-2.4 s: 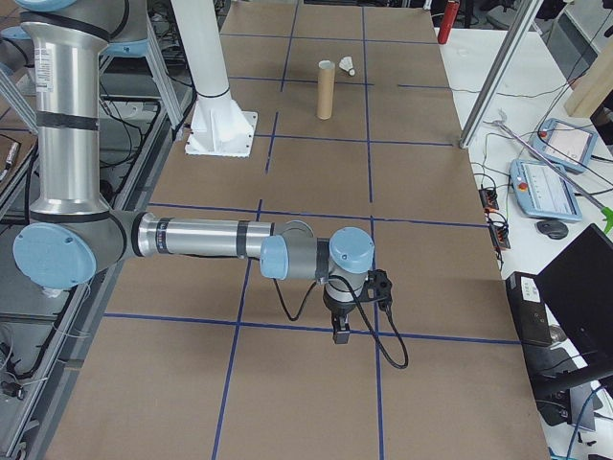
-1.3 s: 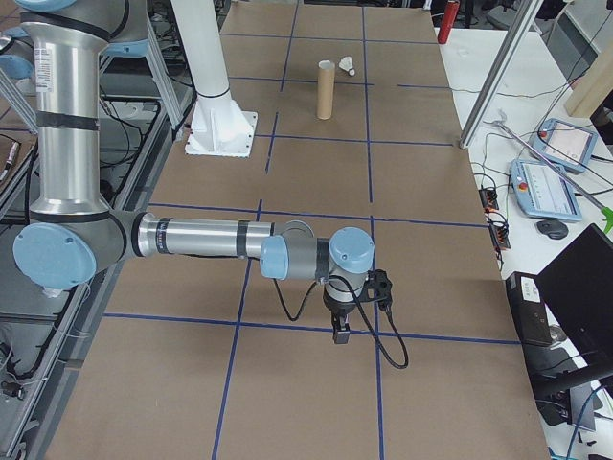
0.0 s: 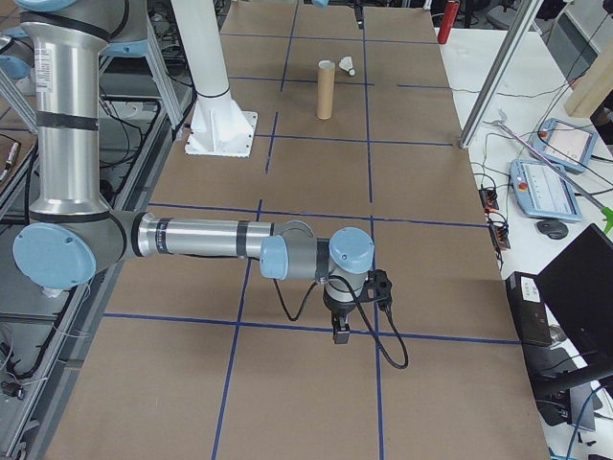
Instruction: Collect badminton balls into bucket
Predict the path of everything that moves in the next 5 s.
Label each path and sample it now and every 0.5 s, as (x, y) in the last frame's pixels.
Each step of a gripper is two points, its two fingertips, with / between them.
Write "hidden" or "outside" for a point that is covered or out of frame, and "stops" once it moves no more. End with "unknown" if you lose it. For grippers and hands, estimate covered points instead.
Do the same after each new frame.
white badminton shuttlecock: (347, 65) (347, 65) (347, 65) (347, 65) (347, 66) (343, 67) (342, 59) (345, 46) (343, 39) (338, 36) (333, 34)
right gripper: (361, 29)/(361, 24) (354, 42)/(357, 38) (349, 53)/(353, 51) (346, 60)/(351, 57) (346, 62)/(349, 60) (343, 63)/(345, 61) (343, 56)/(345, 54) (347, 42)/(348, 40) (346, 36)/(347, 34) (342, 35)/(343, 33) (337, 34)/(338, 32)

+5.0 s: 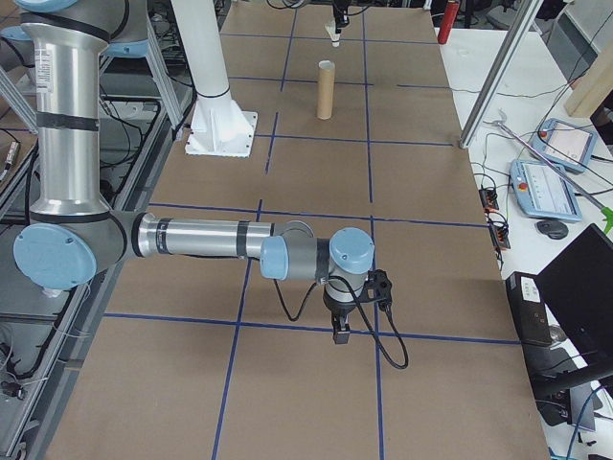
white badminton shuttlecock: (333, 34) (330, 41) (327, 48) (326, 55) (326, 63) stops
right gripper: (337, 34)/(338, 32) (335, 41)/(336, 39) (332, 49)/(333, 47) (331, 56)/(332, 53) (331, 60)/(333, 57) (342, 51)/(343, 48) (360, 33)/(360, 28) outside outside outside outside

